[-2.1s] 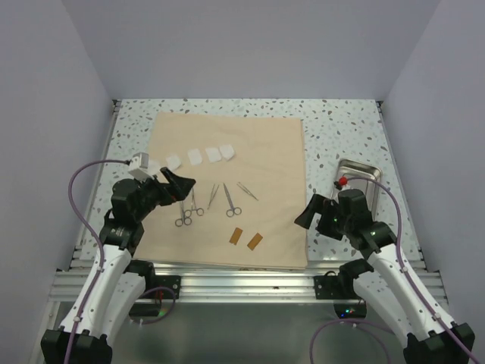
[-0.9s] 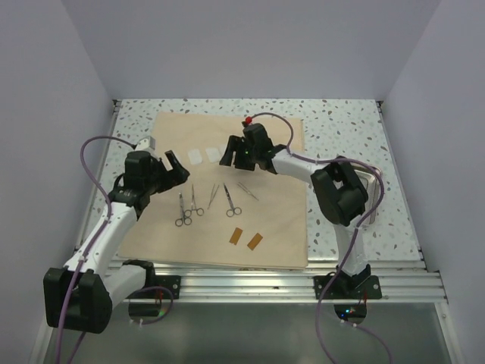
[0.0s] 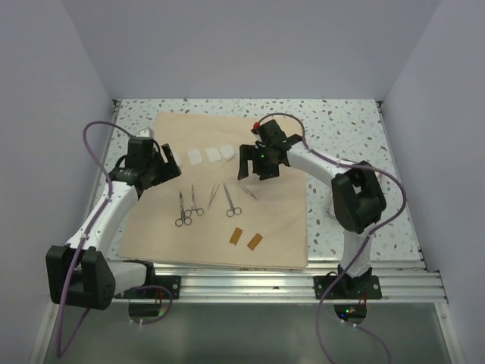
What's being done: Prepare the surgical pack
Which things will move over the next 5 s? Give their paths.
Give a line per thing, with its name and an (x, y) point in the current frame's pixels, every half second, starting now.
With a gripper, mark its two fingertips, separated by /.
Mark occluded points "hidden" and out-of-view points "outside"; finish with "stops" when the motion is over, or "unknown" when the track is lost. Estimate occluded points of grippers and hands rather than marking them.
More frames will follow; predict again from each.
white gauze pad: hidden (154, 167) (154, 167) (154, 167) (156, 165) (159, 163) (171, 153) (177, 157) (174, 162) stops
robot's left gripper: (160, 178)/(179, 170) (131, 173)/(148, 164) (140, 172)/(149, 168) (144, 166)/(149, 163) (148, 162)/(149, 162) (155, 156)/(155, 156) (167, 148)/(167, 148) (171, 152)/(171, 152) (168, 156)/(168, 156) (168, 156)/(168, 156) (163, 160)/(166, 155)
robot's right gripper: (240, 178)/(260, 178) (254, 186)/(274, 187) (257, 190)/(276, 192) stops

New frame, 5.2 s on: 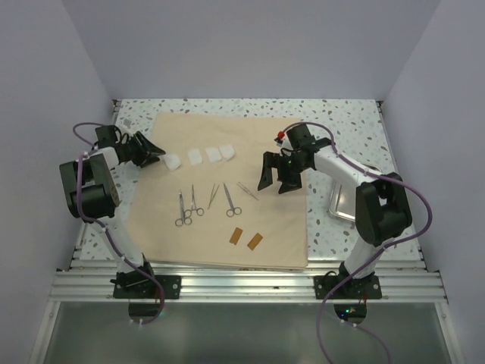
white gauze pad: (172, 162) (172, 162) (172, 162) (172, 162) (172, 162) (172, 162) (182, 158) (192, 157) stops
white gauze pad: (174, 162) (174, 162) (174, 162) (174, 162) (174, 162) (173, 162) (182, 159) (192, 157) stops
robot's left gripper: (160, 158)/(165, 152) (169, 174)/(177, 167) (172, 159)/(188, 157) (172, 165)/(186, 167) (174, 163)/(183, 165) (177, 162)/(177, 162) (188, 155)/(188, 155) (190, 150)/(190, 150) (187, 148)/(187, 148) (193, 150)/(193, 150) (194, 154)/(194, 154)

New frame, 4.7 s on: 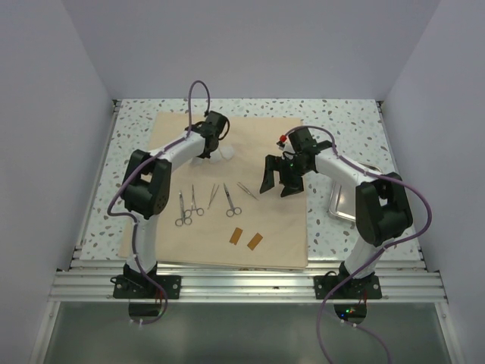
white gauze pad: (196, 158) (196, 158) (196, 158) (194, 156) (194, 156) (194, 156) (195, 156) (196, 155) (197, 154) (203, 159) (212, 168)
white gauze pad: (196, 158) (196, 158) (196, 158) (194, 156) (194, 156) (194, 156) (195, 156) (196, 155) (197, 154) (203, 159) (212, 168)
white gauze pad: (195, 157) (195, 157) (195, 157) (195, 157) (195, 157) (195, 157) (195, 156) (196, 155) (197, 154) (203, 159) (212, 168)
robot's left gripper: (193, 154)/(193, 154) (195, 155)/(195, 155) (194, 156)/(200, 158) (181, 152)/(193, 152) (184, 160)/(192, 157) (187, 162)/(194, 159) (191, 160)/(197, 156) (193, 159)/(197, 155) (196, 157)/(197, 156) (195, 156)/(195, 156) (209, 162)/(209, 162)
robot's right gripper: (261, 191)/(281, 195) (262, 192)/(282, 196) (262, 192)/(282, 196) (262, 192)/(281, 196) (262, 193)/(281, 197) (262, 192)/(281, 196) (262, 192)/(281, 196) (262, 192)/(281, 196) (262, 192)/(281, 196) (260, 185)/(279, 189) (235, 162)/(249, 170)

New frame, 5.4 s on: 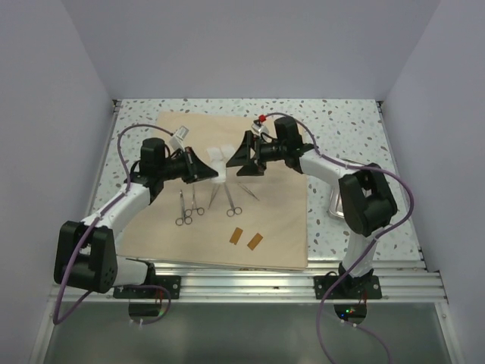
white gauze pad: (219, 174) (220, 175) (229, 172) (303, 163) (322, 173) (339, 184) (344, 182) (346, 178) stops
white gauze pad: (219, 174) (220, 175) (229, 172) (303, 163) (322, 173) (339, 184) (344, 182) (346, 178) stops
white gauze pad: (219, 174) (220, 175) (229, 172) (303, 163) (322, 173) (339, 184) (344, 182) (346, 178) stops
robot's left gripper: (217, 173)/(217, 173) (218, 174)/(218, 174) (217, 177)/(222, 174) (201, 182)/(212, 178) (198, 189)/(209, 185) (198, 189)/(209, 185) (196, 186)/(208, 181) (196, 177)/(209, 171) (202, 157)/(213, 152) (206, 152)/(215, 148) (210, 152)/(217, 148)
robot's right gripper: (227, 165)/(237, 174) (219, 170)/(225, 177) (223, 171)/(223, 171) (302, 161)/(302, 161) (351, 181)/(351, 181) (345, 190)/(345, 190) (343, 172)/(348, 178) (353, 167)/(366, 179) (310, 165)/(325, 173) (300, 169)/(314, 177) (298, 170)/(311, 177)

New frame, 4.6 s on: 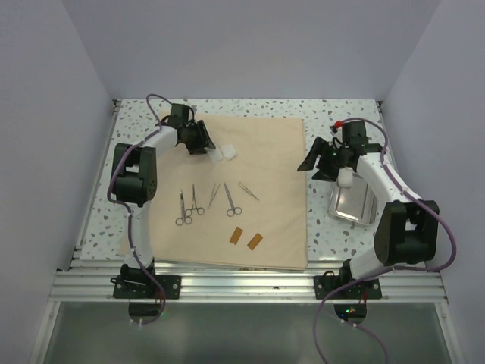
white gauze pad: (214, 154) (216, 154) (217, 151) (219, 142) (224, 143) (229, 146) (230, 149) (229, 150) (228, 151) (226, 151) (269, 148)
white gauze pad: (228, 152) (229, 152) (230, 152) (230, 152) (230, 152) (230, 152) (229, 152) (228, 152) (227, 152) (226, 152) (269, 148)
robot's left gripper: (207, 152)/(215, 148) (212, 151)/(216, 149) (213, 150)/(213, 150) (215, 132)/(215, 132) (224, 141)/(224, 141) (226, 143)/(226, 143) (224, 145)/(225, 145) (215, 160)/(224, 150) (196, 158)/(208, 152) (188, 169)/(200, 163) (184, 173)/(197, 169)
robot's right gripper: (299, 169)/(312, 177) (298, 169)/(311, 177) (297, 170)/(310, 177) (296, 171)/(309, 179) (295, 171)/(309, 179) (291, 173)/(304, 180) (276, 169)/(289, 176) (246, 149)/(257, 157) (231, 153)/(240, 159) (225, 153)/(229, 156) (267, 149)/(267, 149)

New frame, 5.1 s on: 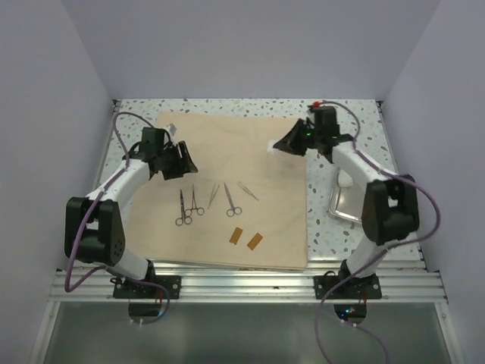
white gauze pad: (274, 147) (342, 180) (358, 190) (355, 189) (362, 186) stops
white gauze pad: (274, 147) (342, 180) (358, 190) (355, 189) (362, 186) stops
robot's left gripper: (183, 175)/(197, 170) (182, 193)/(195, 190) (181, 191)/(195, 188) (181, 191)/(195, 188) (180, 193)/(194, 190) (193, 200)/(208, 200) (218, 232)/(230, 234) (227, 238)/(237, 239) (233, 241)/(240, 241) (236, 241)/(237, 241) (230, 235)/(238, 236)
robot's right gripper: (275, 147)/(275, 147) (346, 179)/(346, 179) (358, 191)/(358, 191) (355, 195)/(355, 195) (361, 188)/(363, 191) (366, 161)/(380, 176) (290, 164)/(307, 172) (288, 180)/(305, 187) (287, 179)/(303, 186) (280, 189)/(296, 194) (259, 203)/(274, 207)

